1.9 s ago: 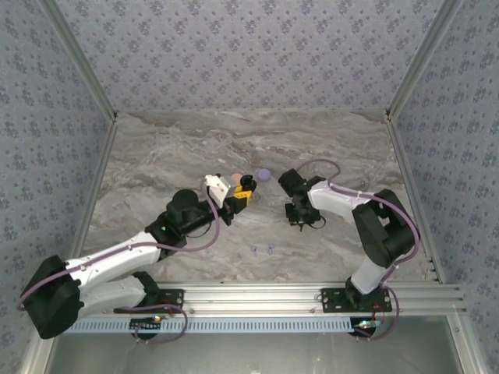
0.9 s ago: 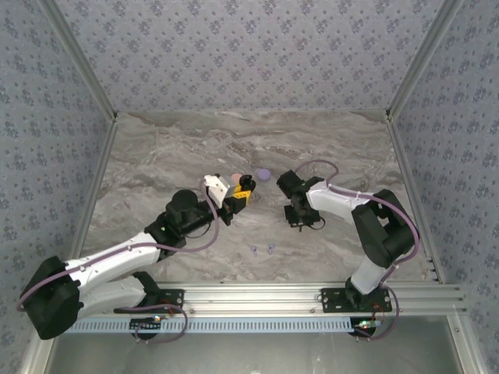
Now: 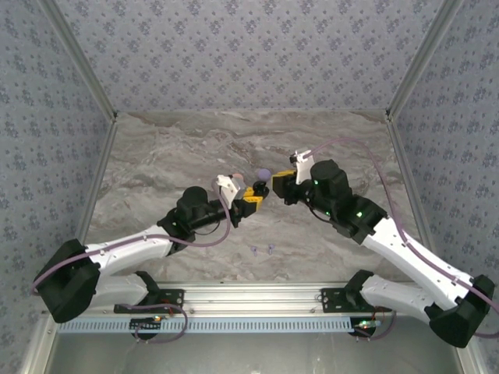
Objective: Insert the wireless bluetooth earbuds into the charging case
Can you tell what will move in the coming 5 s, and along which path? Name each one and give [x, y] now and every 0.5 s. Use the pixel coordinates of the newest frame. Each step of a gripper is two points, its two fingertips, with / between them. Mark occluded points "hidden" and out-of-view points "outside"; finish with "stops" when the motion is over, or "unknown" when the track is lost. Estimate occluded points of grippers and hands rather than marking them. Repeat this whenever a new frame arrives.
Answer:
black charging case: [260, 189] [261, 189] [261, 189] [262, 189] [262, 189] [263, 187] [263, 187] [264, 188] [268, 193] [267, 192] [251, 178]
robot's left gripper: [259, 194]/[261, 197] [262, 193]/[264, 196] [262, 193]/[264, 196] [262, 194]/[264, 197] [262, 194]/[264, 197] [262, 192]/[264, 195] [263, 192]/[265, 196] [264, 192]/[266, 196] [266, 194]/[268, 198] [264, 193]/[266, 196] [250, 180]/[252, 182]
robot's right gripper: [273, 177]/[278, 176] [260, 181]/[265, 178] [258, 182]/[264, 179] [260, 184]/[266, 181] [257, 185]/[264, 181] [267, 176]/[289, 167] [254, 192]/[266, 184] [255, 193]/[263, 184] [262, 197]/[270, 184] [264, 196]/[277, 183] [294, 183]/[319, 180]

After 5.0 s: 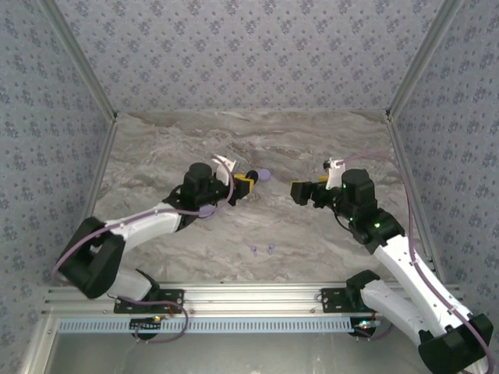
black charging case: [251, 178] [257, 186] [264, 195] [264, 196] hidden [264, 196] [264, 196] hidden hidden [264, 196] [264, 196]
purple charging case: [205, 213] [205, 213] [205, 213] [205, 213] [205, 213] [205, 213] [205, 213] [220, 205] [244, 192] [262, 184] [266, 184]
robot's left gripper: [249, 180]/[252, 182] [264, 192]/[266, 192] [260, 195]/[268, 195] [238, 178]/[249, 179] [179, 185]/[195, 179] [151, 197]/[170, 184] [148, 201]/[168, 187] [150, 201]/[169, 188] [185, 183]/[197, 178] [238, 181]/[247, 186] [262, 182]/[268, 187]
robot's right gripper: [293, 183]/[319, 180] [305, 187]/[330, 188] [307, 188]/[331, 191] [293, 192]/[316, 194] [239, 224]/[249, 197] [216, 223]/[212, 196] [209, 221]/[205, 204] [209, 219]/[207, 209] [240, 197]/[242, 185] [264, 190]/[269, 177] [266, 191]/[271, 178]

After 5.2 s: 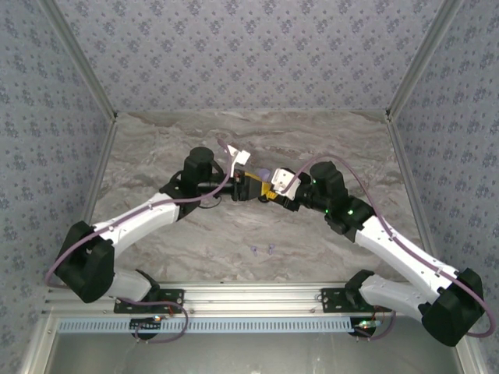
purple charging case: [267, 184] [266, 185] [266, 186] [266, 186] [264, 183] [264, 185] [246, 190] [230, 194] [228, 196] [228, 196] [231, 197]
robot's left gripper: [264, 183]/[269, 187] [267, 186]/[269, 187] [265, 185]/[266, 187] [264, 188]/[265, 192] [263, 187]/[264, 190] [262, 189]/[264, 192] [243, 195]/[245, 198] [228, 200]/[230, 204] stops
robot's right gripper: [267, 190]/[273, 176] [267, 191]/[273, 175] [272, 194]/[291, 167] [273, 185]/[292, 167] [271, 179]/[290, 164] [274, 175]/[293, 160] [281, 211]/[298, 211] [274, 242]/[288, 241] [267, 245]/[279, 244] [267, 246]/[275, 246] [268, 231]/[274, 231]

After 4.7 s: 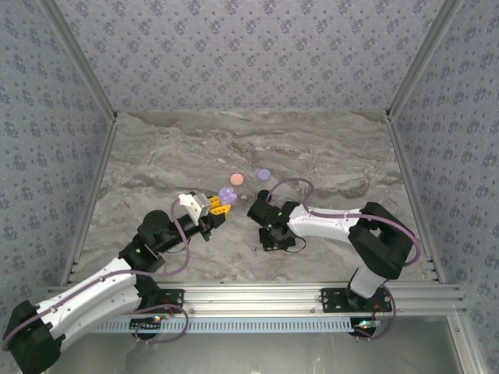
purple charging case: [228, 196] [234, 199] [242, 196] [242, 196] [242, 196] [242, 196] [239, 195] [223, 192] [207, 188] stops
robot's left gripper: [226, 201]/[229, 205] [232, 204]/[234, 207] [241, 201]/[243, 204] [241, 201]/[243, 205] [241, 201]/[243, 205] [241, 201]/[243, 204] [240, 200]/[242, 204] [219, 190]/[222, 193] [206, 193]/[209, 196] stops
robot's right gripper: [269, 246]/[275, 245] [272, 212]/[278, 211] [256, 186]/[262, 185] [248, 186]/[254, 184] [245, 189]/[251, 187] [244, 192]/[250, 190] [249, 184]/[260, 181] [264, 225]/[276, 224] [249, 245]/[262, 242] [248, 250]/[257, 248] [250, 250]/[256, 249]

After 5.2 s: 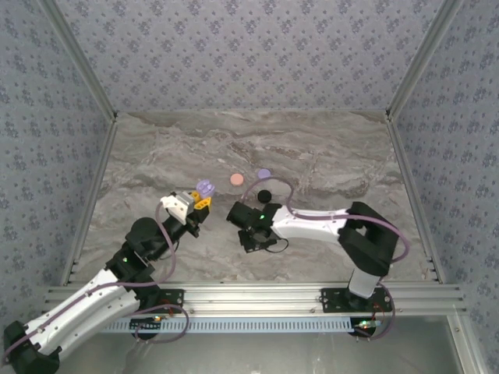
purple charging case: [205, 189] [222, 192] [239, 194] [246, 195] stops
robot's left gripper: [206, 195]/[209, 197] [227, 201]/[230, 204] [243, 198]/[245, 202] stops
robot's right gripper: [250, 245]/[255, 243] [259, 196]/[264, 195] [245, 196]/[249, 194] [240, 194]/[244, 191] [242, 194]/[246, 191] [242, 195]/[247, 192] [241, 194]/[245, 191] [241, 194]/[246, 191] [240, 194]/[246, 190] [245, 189]/[256, 182] [241, 197]/[255, 187]

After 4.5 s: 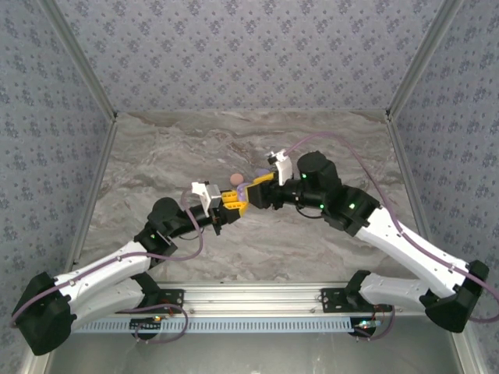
purple charging case: [245, 192] [246, 193] [246, 195] [247, 196] [242, 201] [237, 206] [234, 208] stops
robot's left gripper: [245, 198]/[247, 202] [245, 198]/[247, 202] [246, 199]/[248, 203] [246, 198]/[248, 202] [229, 201]/[232, 203] [235, 210]/[238, 210] [225, 207]/[238, 206] [168, 180]/[194, 176] [128, 194]/[156, 186] [144, 186]/[171, 185] [143, 179]/[169, 177]
robot's right gripper: [245, 189]/[255, 183] [241, 197]/[255, 187] [240, 196]/[248, 184] [247, 197]/[261, 184] [285, 184]/[312, 178] [286, 189]/[314, 184] [294, 190]/[324, 186] [339, 181]/[368, 188] [338, 191]/[365, 196] [328, 186]/[354, 185] [331, 176]/[358, 177]

